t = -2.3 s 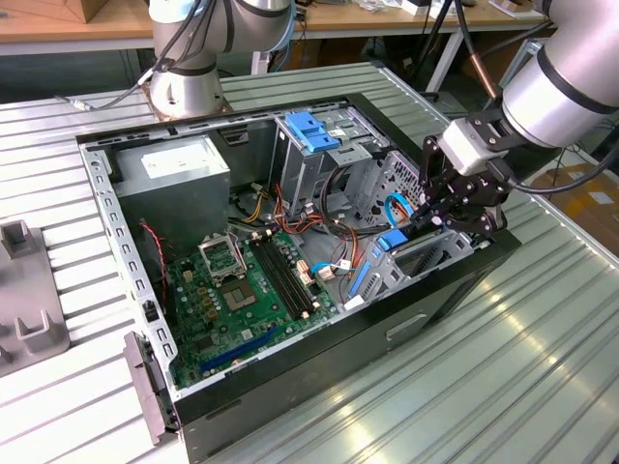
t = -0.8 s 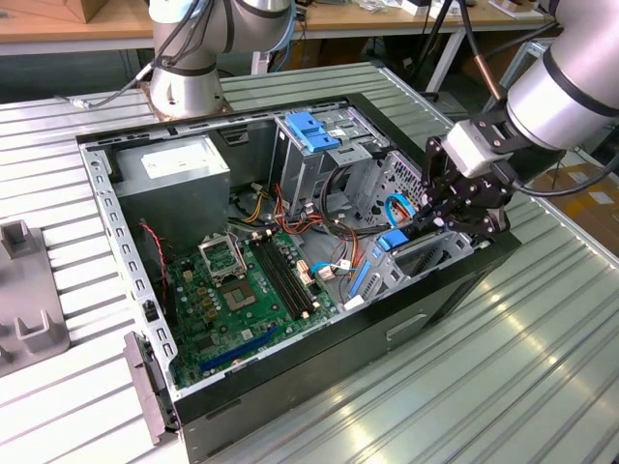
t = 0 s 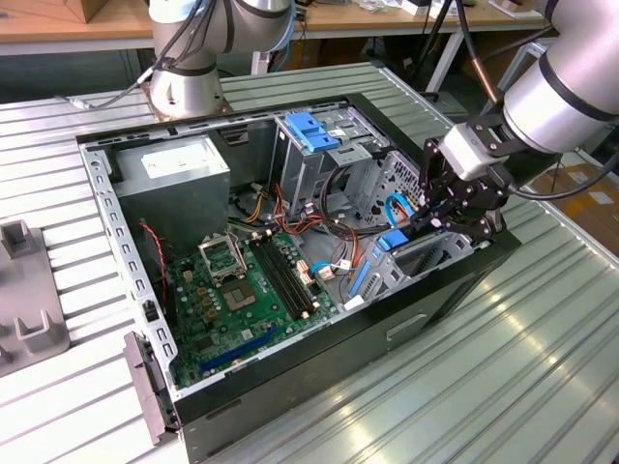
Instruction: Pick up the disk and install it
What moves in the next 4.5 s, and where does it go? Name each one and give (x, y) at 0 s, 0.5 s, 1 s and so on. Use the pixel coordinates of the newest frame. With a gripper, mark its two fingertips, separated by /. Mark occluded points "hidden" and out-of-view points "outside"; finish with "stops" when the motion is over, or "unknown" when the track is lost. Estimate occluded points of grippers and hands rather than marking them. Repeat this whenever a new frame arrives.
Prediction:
gripper: (421, 222)/(423, 227) (419, 224)/(422, 229) (419, 225)/(422, 230) (418, 225)/(421, 230) (418, 222)/(424, 230) (424, 212)/(430, 221) (427, 207)/(432, 216) (432, 209)/(432, 210) (439, 206)/(439, 206) (447, 203)/(447, 203)

